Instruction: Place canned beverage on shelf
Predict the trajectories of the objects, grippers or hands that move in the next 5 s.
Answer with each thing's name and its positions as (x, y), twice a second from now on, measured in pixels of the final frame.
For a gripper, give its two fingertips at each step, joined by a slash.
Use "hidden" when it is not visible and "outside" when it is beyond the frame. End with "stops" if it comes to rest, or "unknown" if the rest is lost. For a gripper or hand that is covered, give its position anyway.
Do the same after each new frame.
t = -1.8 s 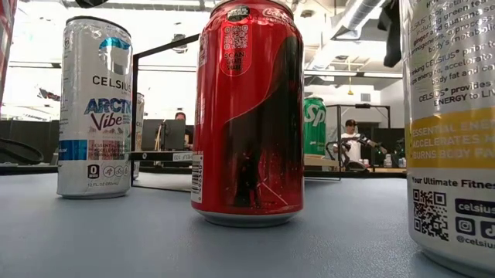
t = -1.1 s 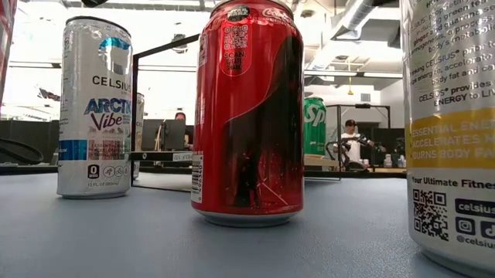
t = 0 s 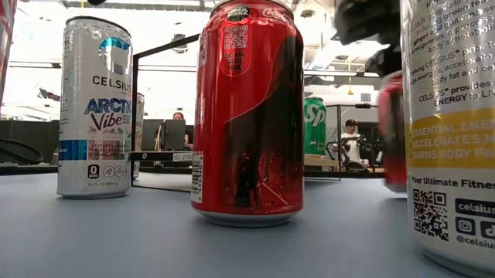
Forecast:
red Coca-Cola can: (408, 133) (326, 62) hidden hidden hidden hidden hidden hidden hidden hidden hidden
robot's right gripper: (432, 105)/(407, 117) (324, 44)/(325, 60) (277, 48)/(285, 59) (244, 69)/(249, 75) (241, 100)/(241, 100) (243, 116)/(243, 116) (240, 115)/(244, 116) (233, 113)/(242, 116) (234, 112)/(244, 117) (230, 98)/(242, 103) (215, 79)/(216, 80)

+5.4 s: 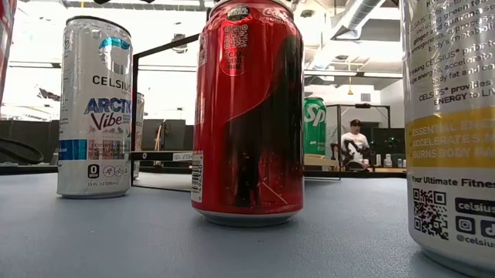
robot's left gripper: outside outside outside outside outside outside (153, 3)/outside stops
robot's right gripper: (223, 88)/(223, 88) (227, 91)/(227, 91) (220, 79)/(220, 79) (221, 101)/(221, 101) (224, 103)/(224, 103) (218, 92)/(218, 92) (267, 45)/(267, 45) (259, 88)/(259, 88) (253, 103)/(253, 103) (261, 94)/(261, 94) (226, 79)/(226, 79)

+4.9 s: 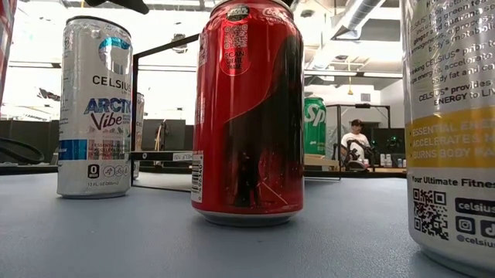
robot's left gripper: (150, 2)/outside (151, 2)/outside (153, 2)/outside outside outside outside (149, 2)/outside outside outside outside outside
robot's right gripper: (234, 70)/(234, 70) (222, 98)/(222, 98) (227, 101)/(227, 101) (228, 101)/(228, 101) (236, 105)/(236, 105) (234, 100)/(234, 100) (272, 12)/(271, 15) outside outside outside outside

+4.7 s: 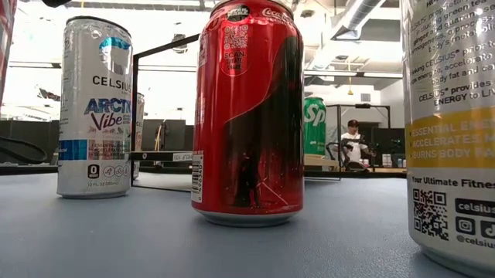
red Coca-Cola can: (248, 112) (246, 112) (239, 111) (234, 110) (237, 110) (236, 110) (275, 120) (285, 110) (295, 100) (300, 93) (288, 93)
robot's right gripper: outside (296, 20)/(208, 13) (281, 32)/(193, 20) (289, 31)/(191, 21) (302, 48)/(209, 50) (286, 42)/(243, 72) (351, 57)/(306, 83) (350, 21)/(319, 51) (311, 35)/(301, 55) (302, 26)/(295, 46) (280, 33)/(281, 45)

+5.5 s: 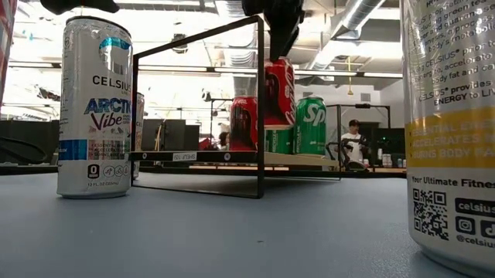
red Coca-Cola can: (277, 93) (279, 109) (281, 122) (276, 123) stops
robot's left gripper: outside (118, 2)/outside (118, 4)/outside (119, 6)/outside (119, 6)/outside (121, 6)/outside (121, 6)/outside outside outside outside outside
robot's right gripper: (275, 61)/(277, 67) (282, 86)/(282, 90) (278, 93)/(278, 97) (275, 93)/(275, 98) (274, 92)/(274, 98) (274, 92)/(274, 99) (277, 84)/(277, 93) outside/(294, 7) outside outside outside

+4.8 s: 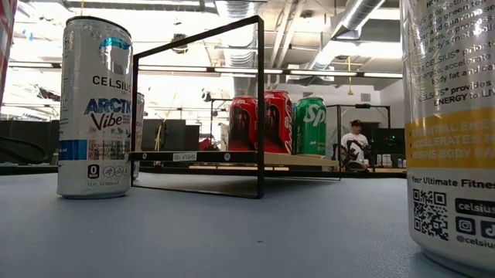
red Coca-Cola can: (3, 54) (3, 54) (3, 54) (7, 53) hidden (87, 23) hidden hidden (237, 32) (239, 62) (241, 93)
robot's left gripper: outside outside outside outside outside outside outside outside outside (248, 20)/(225, 4) (255, 57)/(232, 46)

